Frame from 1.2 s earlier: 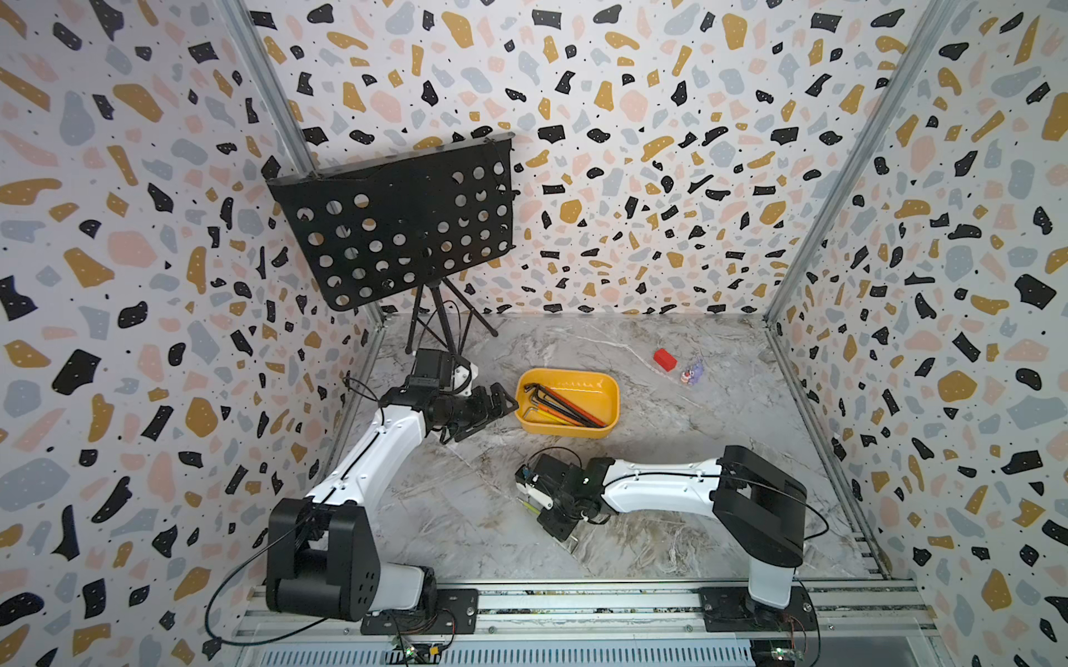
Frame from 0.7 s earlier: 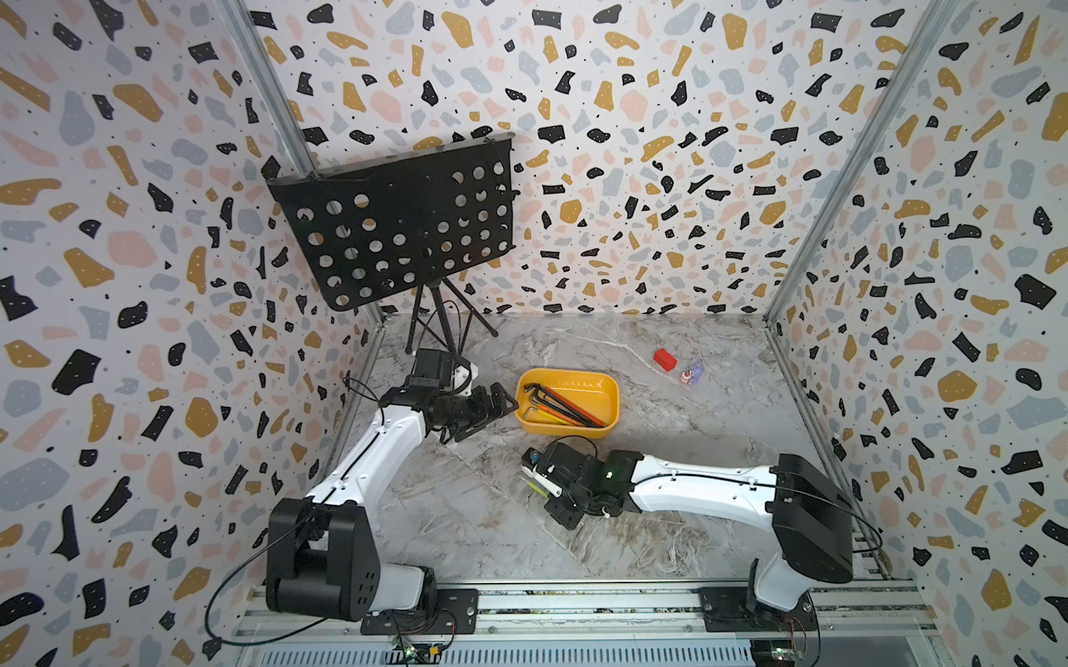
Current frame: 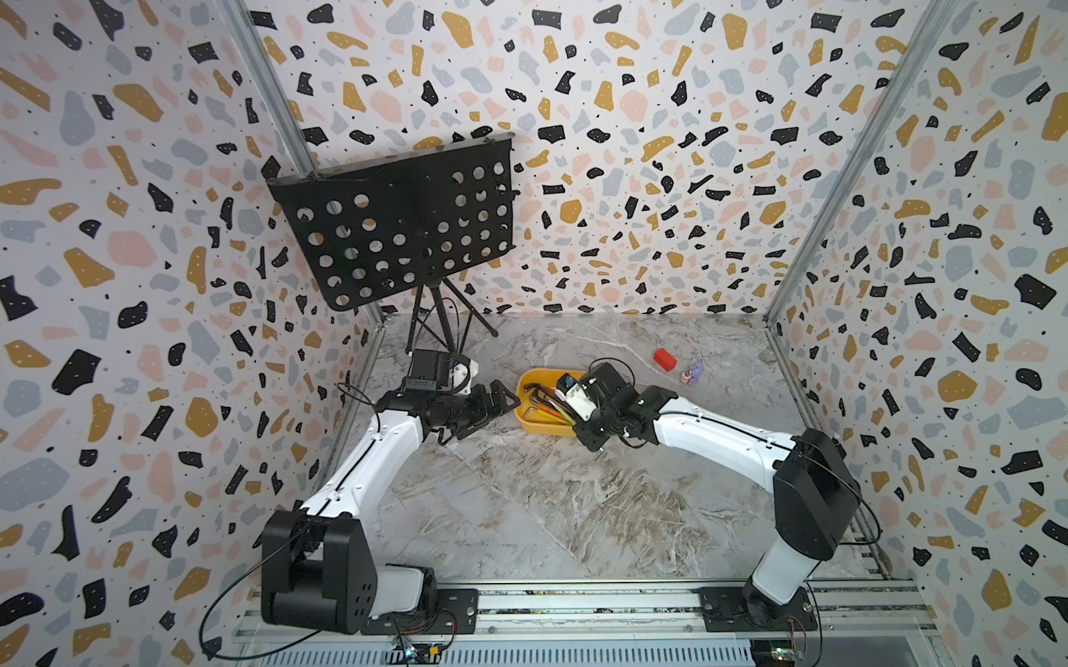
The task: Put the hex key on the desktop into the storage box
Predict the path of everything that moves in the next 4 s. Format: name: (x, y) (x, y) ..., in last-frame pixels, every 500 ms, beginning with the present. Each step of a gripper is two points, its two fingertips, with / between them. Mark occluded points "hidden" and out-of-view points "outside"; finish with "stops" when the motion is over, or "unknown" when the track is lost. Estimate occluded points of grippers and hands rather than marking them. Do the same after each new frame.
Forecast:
left gripper: (517, 404)/(504, 389) (517, 401)/(504, 387) (514, 401)/(501, 388) (501, 407)/(488, 392) (472, 424)/(452, 407) (470, 424)/(426, 419) (471, 421)/(414, 422) stops
right gripper: (596, 450)/(584, 442) (584, 417)/(572, 408) (585, 414)/(573, 402) (604, 416)/(589, 398) (652, 419)/(651, 399) (684, 424)/(713, 412) (702, 419)/(760, 417) (704, 421)/(764, 423) (704, 422)/(763, 425)

